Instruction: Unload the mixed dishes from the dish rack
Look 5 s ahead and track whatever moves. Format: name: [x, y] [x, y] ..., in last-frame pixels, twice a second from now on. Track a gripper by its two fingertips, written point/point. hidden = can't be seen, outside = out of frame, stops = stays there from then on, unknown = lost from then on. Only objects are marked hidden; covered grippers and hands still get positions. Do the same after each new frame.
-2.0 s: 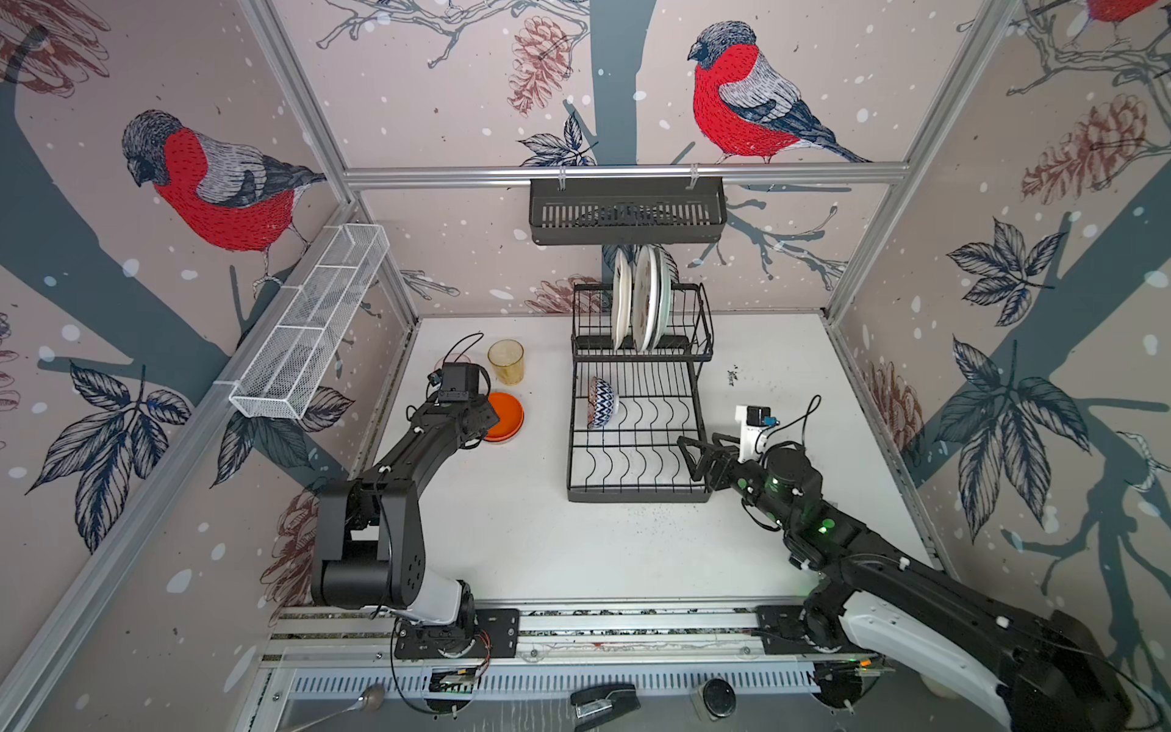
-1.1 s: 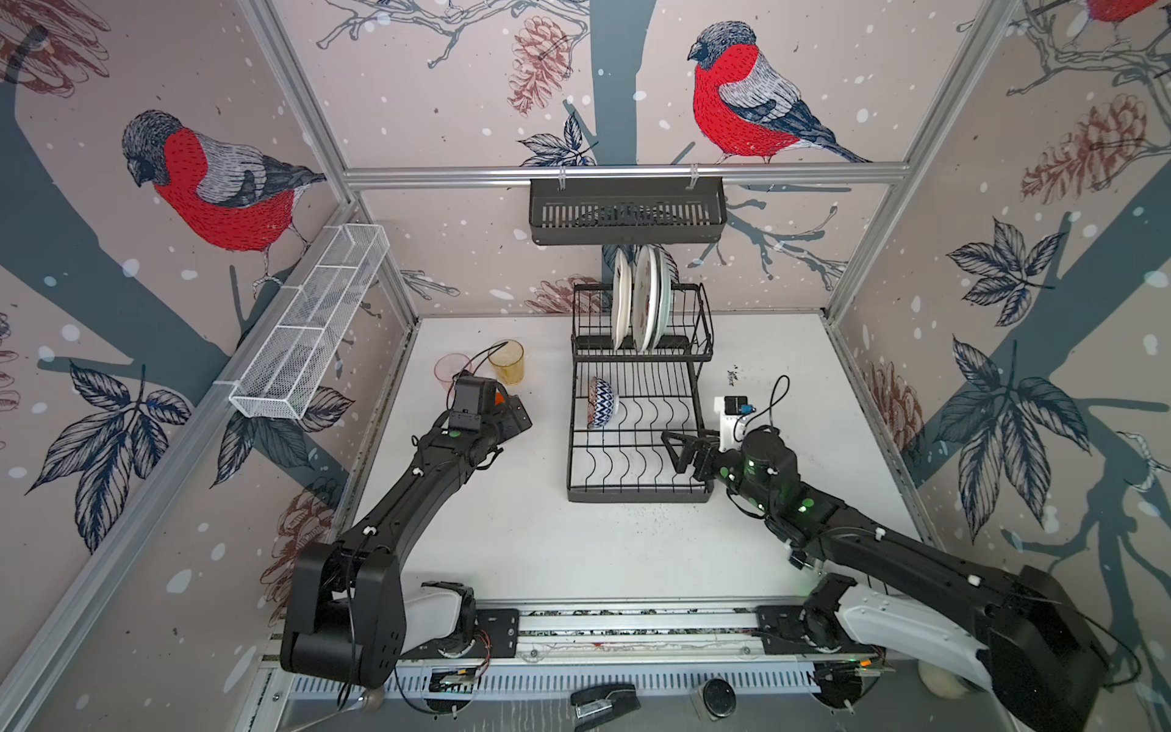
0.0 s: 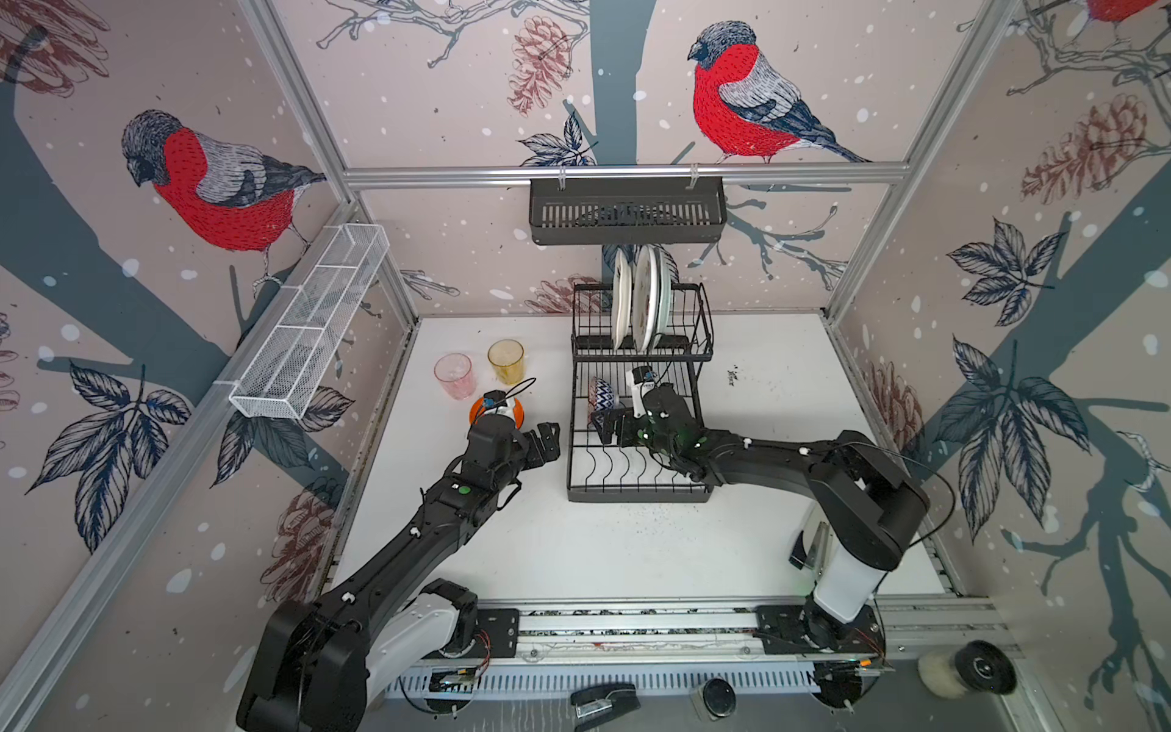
red and blue patterned bowl: [602, 403] [602, 403] [602, 403] [602, 403] [602, 403] [607, 401] [612, 402] [618, 410] [628, 419] stops
robot's left gripper: [517, 437]/[557, 427] [519, 441]/[559, 431] [521, 442]/[560, 433] [522, 442]/[561, 432] [522, 442]/[561, 433] [522, 444]/[561, 434] [523, 444]/[562, 434] [529, 441]/[567, 433] [555, 440]/[584, 433] [587, 437]/[606, 431] [609, 436]/[625, 431]
robot's right gripper: [593, 414]/[626, 409] [592, 413]/[623, 410] [589, 407]/[617, 404] [588, 403]/[613, 402] [589, 404]/[613, 402] [591, 405]/[616, 402] [598, 406]/[624, 403] [606, 411]/[632, 409] [619, 422]/[643, 422] [631, 425]/[652, 424] [634, 427]/[653, 426]

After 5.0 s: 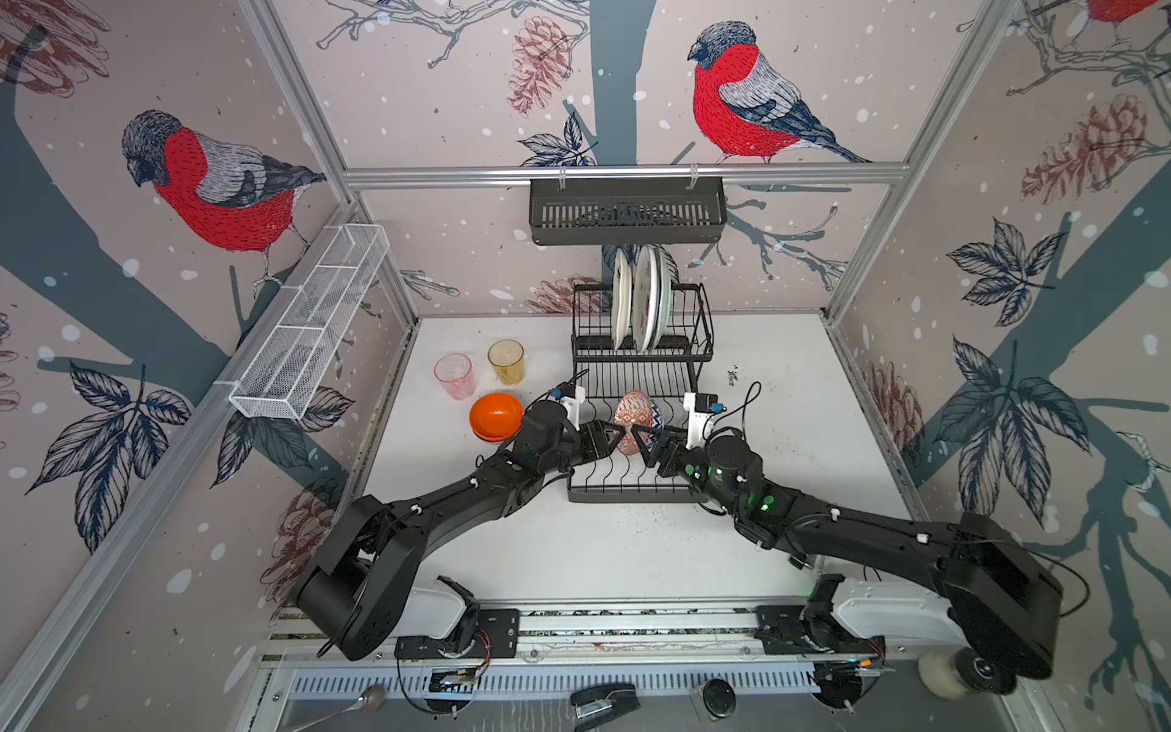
red and blue patterned bowl: [635, 423] [631, 425] [633, 426] [622, 432] [591, 428] [532, 417] [497, 407] stops
robot's left gripper: [609, 436]/[625, 431] [619, 435]/[627, 432] [621, 432]/[624, 431] [607, 436]/[610, 436] [574, 433]/[577, 431] [515, 427]/[518, 425] [470, 419]/[473, 417] [464, 424]/[468, 422] [471, 424]/[475, 422] [455, 426]/[492, 400] [499, 400]/[539, 382]
robot's right gripper: [634, 427]/[653, 426] [629, 431]/[647, 429] [630, 430]/[648, 430] [619, 431]/[648, 428] [625, 432]/[658, 428] [644, 427]/[681, 422] [669, 428]/[706, 425] [686, 426]/[721, 424] stops

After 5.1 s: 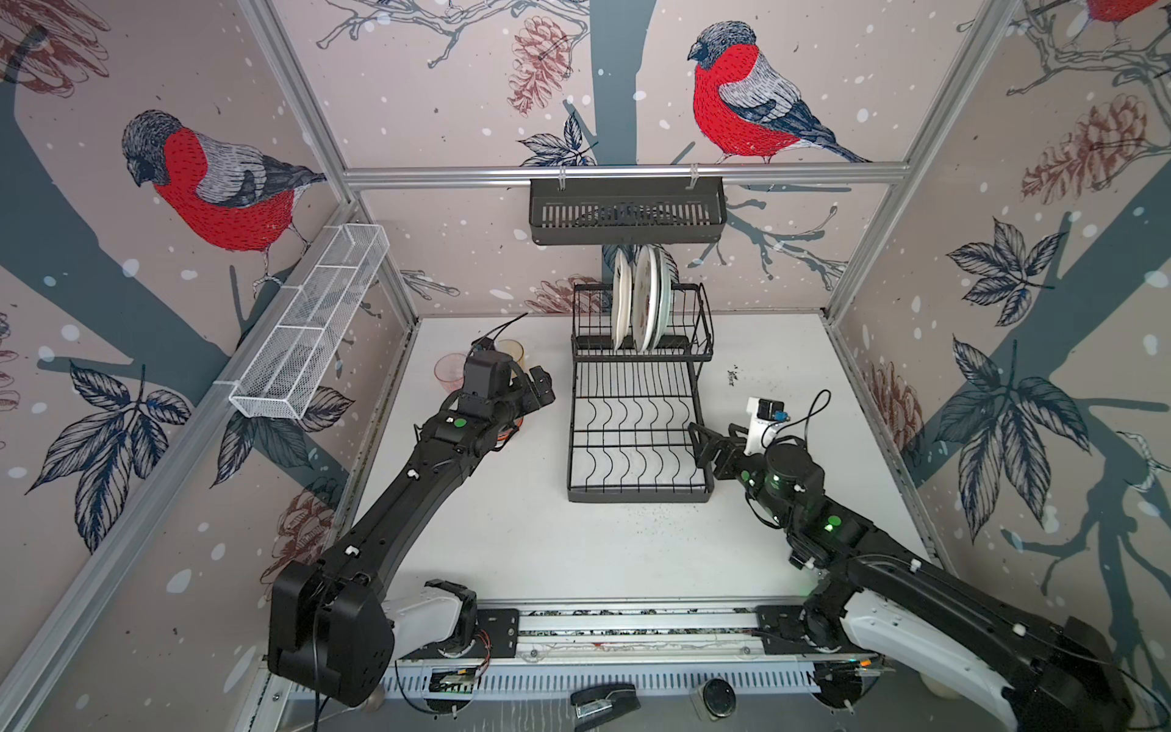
robot's left gripper: [508, 395]/[549, 378] [552, 362]/[594, 353] [590, 339]/[625, 337] [599, 323]/[627, 322] [611, 317]/[632, 317] [618, 316]/[635, 317] [616, 311]/[630, 311] stops
robot's right gripper: [692, 425]/[727, 425] [701, 425]/[734, 430] [704, 425]/[737, 431] [709, 427]/[742, 435] [712, 430]/[745, 437] stops

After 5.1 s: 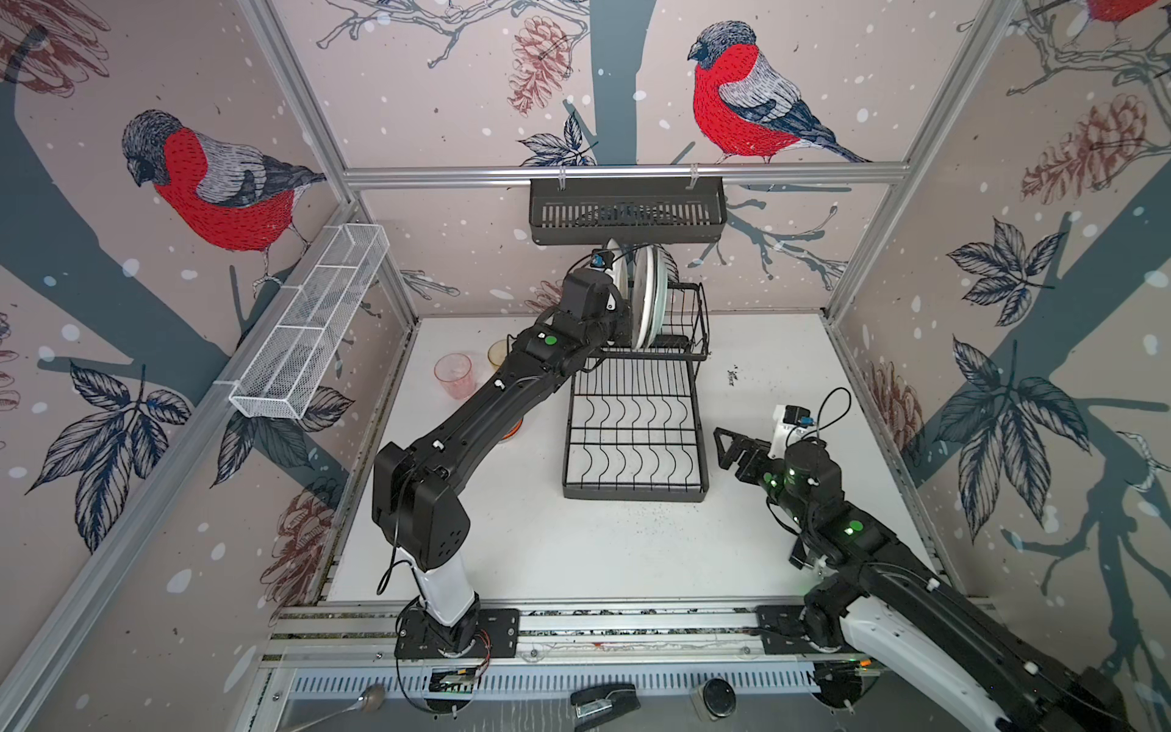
cream plate with dark motif: [617, 285] [613, 278] [606, 284] [593, 306] [591, 340] [610, 383] [633, 419] [666, 429] [690, 432] [707, 431] [718, 427]
robot's left gripper: [618, 304]/[625, 305] [613, 298]/[621, 299] [614, 301]/[622, 302] [600, 321]/[608, 323] [597, 371]/[605, 374] [610, 417]/[618, 421] [624, 443]/[631, 448] [654, 451]/[660, 458] [681, 454]/[686, 462] [701, 451]/[705, 458] [709, 447]/[712, 454]
robot's right gripper: [718, 429]/[751, 439] [718, 428]/[752, 438] [719, 426]/[753, 436] [719, 426]/[752, 436] [715, 424]/[749, 435] [713, 417]/[745, 428] [718, 411]/[743, 428] [724, 403]/[744, 423] [730, 402]/[747, 422] [727, 406]/[744, 429] [733, 416]/[739, 427]

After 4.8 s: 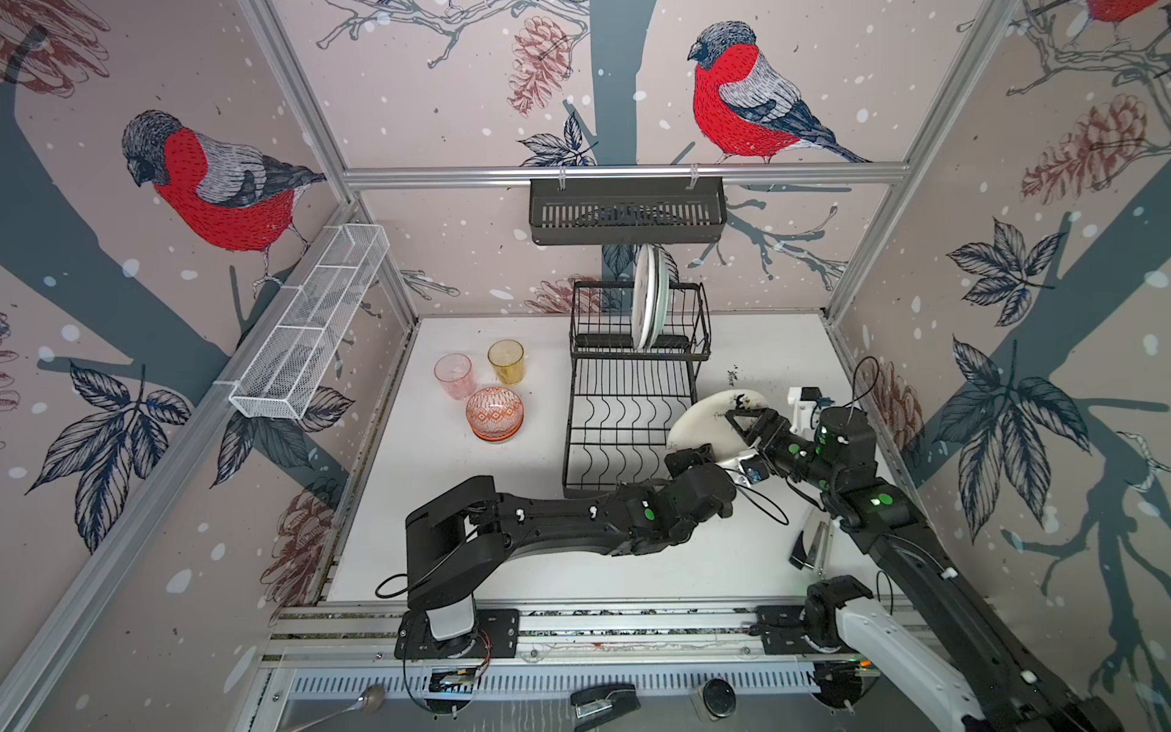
cream plate with dark motif: [717, 426] [720, 429] [726, 428] [736, 424] [770, 420] [800, 417] [801, 422] [789, 421] [774, 418] [763, 418] [754, 418]
robot's left gripper: [709, 445]/[713, 453] [707, 446]/[709, 454] [707, 427]/[728, 463] [699, 427]/[729, 469] [684, 427]/[717, 469] [650, 426]/[687, 465] [623, 423]/[665, 456] [606, 419]/[651, 448] [595, 417]/[642, 442] stops
robot's right gripper: [729, 414]/[740, 430] [737, 427]/[739, 432] [740, 431]/[742, 435] [752, 428]/[754, 431] [790, 422]/[792, 426] [821, 421]/[823, 425] [822, 426]/[824, 430] [808, 421]/[810, 425] [790, 419]/[793, 423] [785, 419]/[793, 431] [780, 418]/[794, 438]

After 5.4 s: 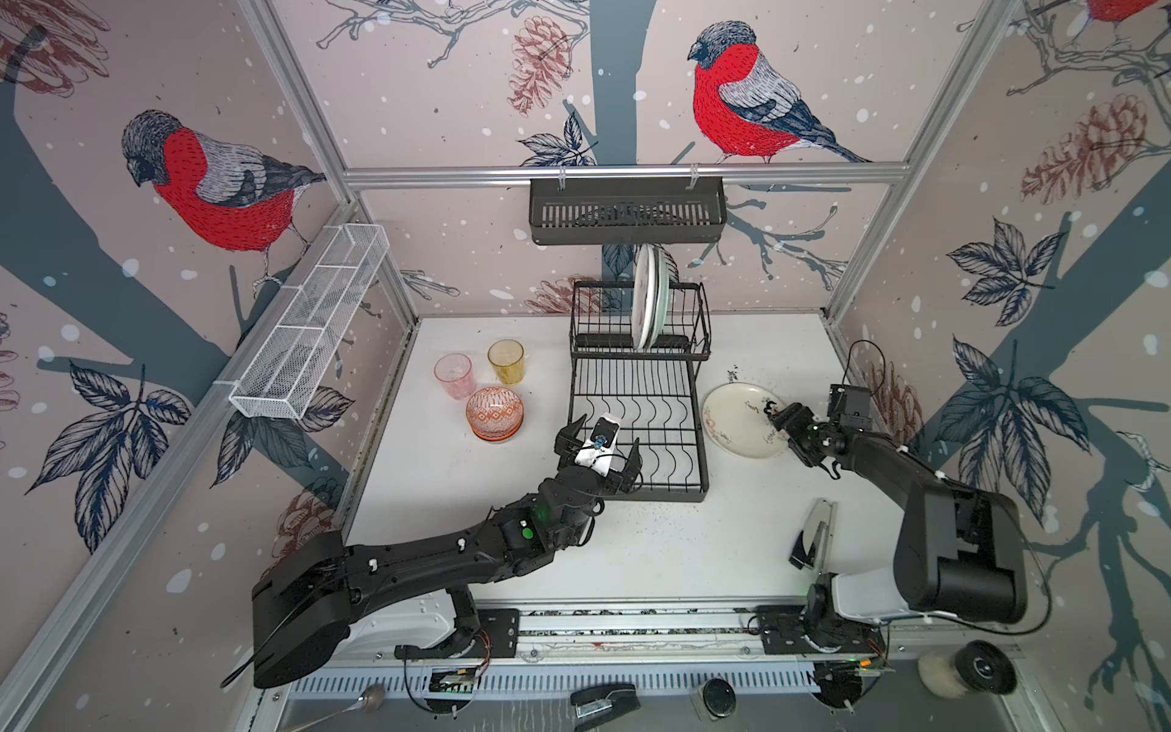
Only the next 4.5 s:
robot's left gripper: [587, 417]/[635, 439] [597, 418]/[645, 441] [608, 403]/[659, 422] [605, 372]/[657, 383] [601, 339]/[641, 345] [618, 329]/[653, 338] [620, 325]/[649, 332] [625, 316]/[653, 324] [638, 315]/[650, 318] [644, 316]/[649, 318]
robot's right gripper: [775, 413]/[792, 435] [757, 394]/[777, 415] [740, 400]/[762, 414] [738, 401]/[762, 410] [745, 405]/[773, 412] [756, 409]/[786, 420] [767, 413]/[795, 426] stops

